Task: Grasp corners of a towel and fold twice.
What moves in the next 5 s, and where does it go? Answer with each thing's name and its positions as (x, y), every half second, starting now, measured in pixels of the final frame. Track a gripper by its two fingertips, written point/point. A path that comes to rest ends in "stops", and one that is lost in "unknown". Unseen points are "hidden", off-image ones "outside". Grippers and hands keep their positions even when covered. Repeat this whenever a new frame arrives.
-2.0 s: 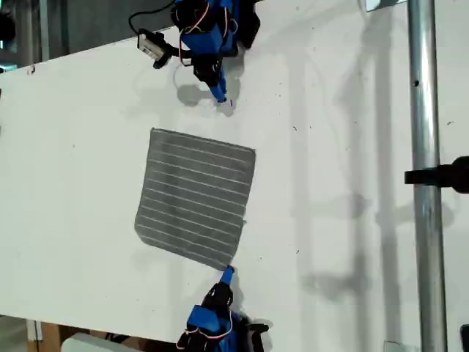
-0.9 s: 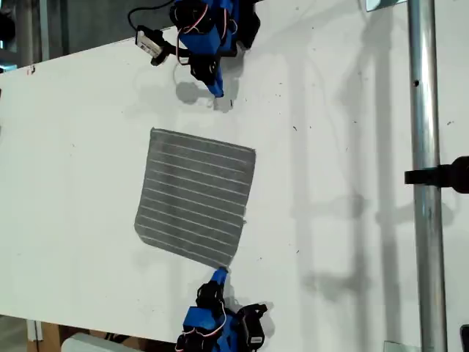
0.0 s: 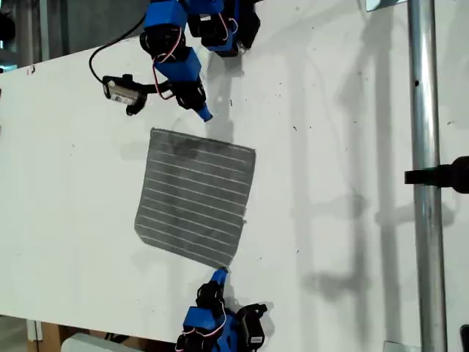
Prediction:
gray striped towel: (195, 197) (195, 197) (195, 197) (195, 197) (194, 196) (194, 196) (194, 196) (203, 195) (215, 194) (217, 192) (196, 191)
robot's left gripper: (223, 266)/(223, 266) (223, 266)/(223, 266) (209, 280)/(209, 281) (201, 273)/(197, 288) (199, 274)/(196, 289) (213, 265)/(210, 281) (223, 266)/(219, 282) (223, 262)/(223, 263) (233, 256)/(232, 257) (236, 252)/(236, 253) (177, 237)/(177, 238)
robot's right gripper: (205, 122)/(205, 122) (227, 153)/(226, 152) (237, 150)/(227, 139) (236, 151)/(225, 140) (235, 156)/(234, 155) (237, 156)/(237, 156) (239, 156)/(238, 156) (239, 155)/(239, 155) (248, 155)/(247, 155) (244, 150)/(244, 149) (183, 147)/(183, 147)

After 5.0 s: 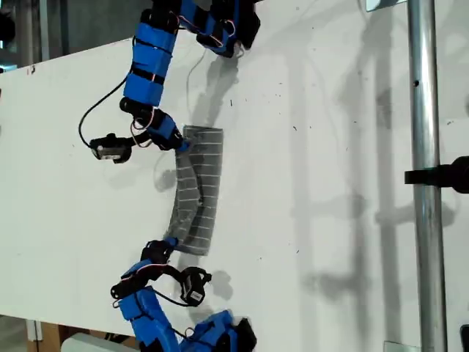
gray striped towel: (196, 191) (171, 188) (182, 187) (182, 188) (185, 192) (188, 197) (188, 197) (188, 197) (188, 197) (188, 200) (189, 195)
robot's left gripper: (177, 237)/(177, 238) (149, 235)/(148, 236) (176, 229)/(176, 230) (180, 234)/(179, 238) (169, 253)/(168, 261) (181, 253)/(179, 261) (182, 267)/(181, 272) (208, 270)/(208, 270) (223, 261)/(223, 261) stops
robot's right gripper: (183, 147)/(183, 147) (149, 141)/(149, 140) (184, 140)/(184, 140) (190, 138)/(188, 134) (182, 124)/(177, 109) (185, 117)/(181, 101) (183, 103)/(184, 85) (194, 90)/(199, 75) (193, 113)/(198, 96) (193, 140)/(199, 124) (190, 150)/(191, 149)

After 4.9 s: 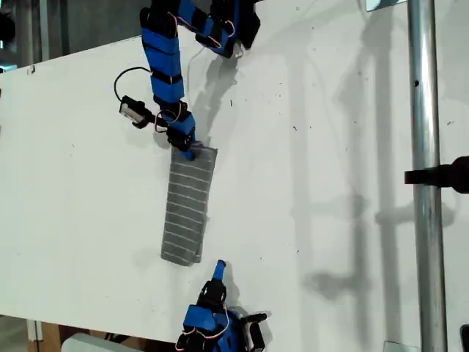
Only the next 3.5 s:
gray striped towel: (188, 202) (196, 156) (200, 149) (200, 158) stops
robot's left gripper: (223, 261)/(223, 261) (223, 261)/(223, 261) (223, 261)/(223, 261) (223, 261)/(223, 261) (223, 261)/(223, 261) (221, 261)/(221, 261) (231, 268)/(232, 271) (240, 271)/(238, 272)
robot's right gripper: (189, 154)/(190, 151) (189, 104)/(189, 104) (186, 127)/(186, 126) (187, 165)/(187, 164) (155, 170)/(157, 164) (193, 113)/(193, 113) (210, 93)/(212, 90) (203, 89)/(207, 85)

